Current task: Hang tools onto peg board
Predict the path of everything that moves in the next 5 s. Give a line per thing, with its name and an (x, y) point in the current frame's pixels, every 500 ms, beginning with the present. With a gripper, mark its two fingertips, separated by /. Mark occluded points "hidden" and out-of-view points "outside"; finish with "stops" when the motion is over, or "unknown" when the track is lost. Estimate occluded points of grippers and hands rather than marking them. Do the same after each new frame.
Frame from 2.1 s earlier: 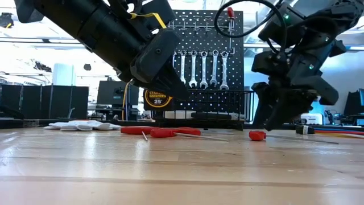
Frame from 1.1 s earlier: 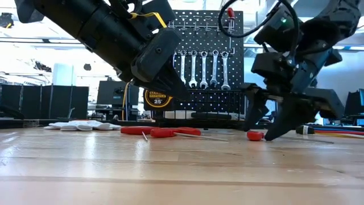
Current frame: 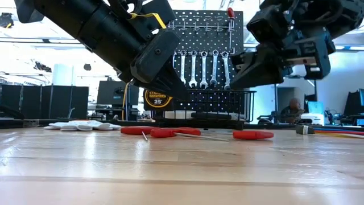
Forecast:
large red T-handle hex key: (259, 137) (265, 138) (265, 138) (252, 138) (246, 137) (245, 135) (244, 133) (243, 131) (254, 101) (273, 51) (283, 15)
robot's left gripper: (180, 95)/(188, 97) (180, 95)/(188, 97) (180, 94)/(188, 97) (180, 95)/(188, 97) (180, 95)/(188, 97) (180, 95)/(188, 97) (179, 95)/(187, 97) (179, 96)/(187, 98) (196, 85)/(203, 86) (242, 10)/(248, 7) outside
robot's right gripper: (233, 87)/(232, 87) (264, 103)/(256, 106) (268, 129)/(269, 133) (262, 152)/(261, 151) (263, 145)/(260, 142) (252, 118)/(250, 115) (256, 148)/(255, 144) (243, 141)/(243, 141) (255, 114)/(255, 114) (290, 33)/(290, 33) (283, 5)/(283, 5)

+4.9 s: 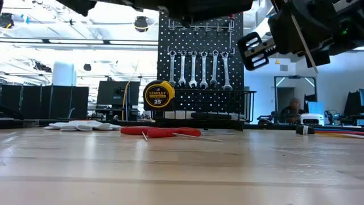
large red T-handle hex key: (289, 11) (261, 28) (233, 45) (217, 64) (217, 66) (216, 68) (216, 67) (217, 68) (215, 75) (215, 78) (215, 79)
robot's left gripper: (253, 1)/outside outside (234, 26)/(236, 23) (211, 52)/(213, 49) (212, 53)/(214, 50) (211, 56)/(213, 53) (209, 58)/(213, 53) (203, 65)/(208, 58) (198, 70)/(199, 69) stops
robot's right gripper: (286, 9)/(285, 9) (277, 7)/(277, 8) (253, 47)/(246, 54) (282, 29)/(273, 28) (251, 46)/(236, 31) (225, 72)/(215, 50) (223, 61)/(219, 51) (225, 55)/(225, 54) (230, 59)/(227, 53) (231, 60)/(221, 41) (226, 72)/(209, 49)

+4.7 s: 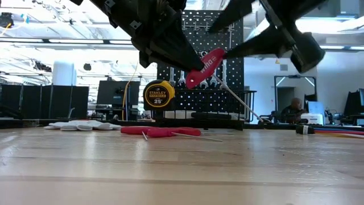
large red T-handle hex key: (216, 78) (215, 80) (214, 82) (215, 83) (227, 69) (229, 16) hidden hidden (224, 1) (222, 5) (221, 13)
robot's left gripper: (198, 70)/(200, 68) (198, 70)/(200, 69) (198, 71)/(199, 69) (198, 70)/(200, 68) (171, 80)/(175, 78) (164, 75)/(169, 73) (167, 73)/(171, 71) stops
robot's right gripper: (224, 57)/(212, 33) (223, 74)/(207, 53) (219, 73)/(208, 58) (218, 70)/(212, 61) (234, 67)/(230, 59) outside outside outside outside outside (225, 3)/outside

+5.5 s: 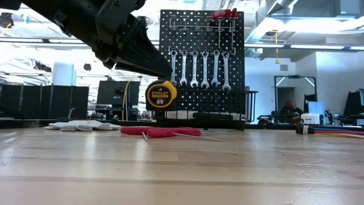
red T-handle hex key: (141, 132) (141, 132) (141, 132) (142, 132) (148, 132) (150, 120) (148, 102) (163, 61) (194, 1) hidden hidden
red T-handle hex key: (172, 134) (172, 134) (172, 134) (172, 134) (173, 134) (180, 134) (187, 135) (192, 135) stops
robot's left gripper: (167, 74)/(171, 72) (155, 88)/(159, 87) (105, 125)/(109, 127) (113, 126)/(116, 132) (137, 131)/(135, 138) (146, 146)/(145, 153) (133, 142)/(131, 145) (166, 45)/(165, 48) outside outside outside
robot's right gripper: outside (265, 25)/(246, 29) (263, 111)/(247, 94) (250, 109)/(239, 93) (233, 110)/(227, 94) (234, 113)/(226, 98) (234, 80)/(225, 68) (213, 10)/outside outside outside outside

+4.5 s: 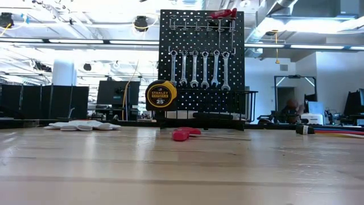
red T-handle hex key: hidden hidden hidden hidden hidden hidden hidden (209, 1) (209, 4) (210, 6) (210, 11)
robot's left gripper: outside outside outside outside outside (139, 14)/(141, 19) (121, 54)/(123, 60) stops
robot's right gripper: outside outside outside outside outside outside outside outside outside (213, 1)/outside (214, 2)/outside

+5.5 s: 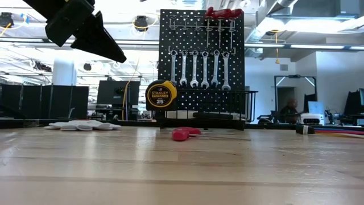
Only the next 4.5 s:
red T-handle hex key: (192, 135) (192, 135) (192, 135) (187, 136) (182, 136) stops
robot's left gripper: (123, 54)/(125, 59) (133, 63)/(137, 64) (168, 92)/(177, 92) (165, 110)/(176, 113) (162, 110)/(173, 113) stops
robot's right gripper: outside (281, 9)/(263, 15) (234, 128)/(231, 126) (236, 142)/(231, 140) (212, 98)/(210, 96) (225, 137)/(224, 136) (267, 148)/(262, 146) (235, 113)/(231, 111) (203, 121)/(194, 119) (202, 135)/(192, 133)

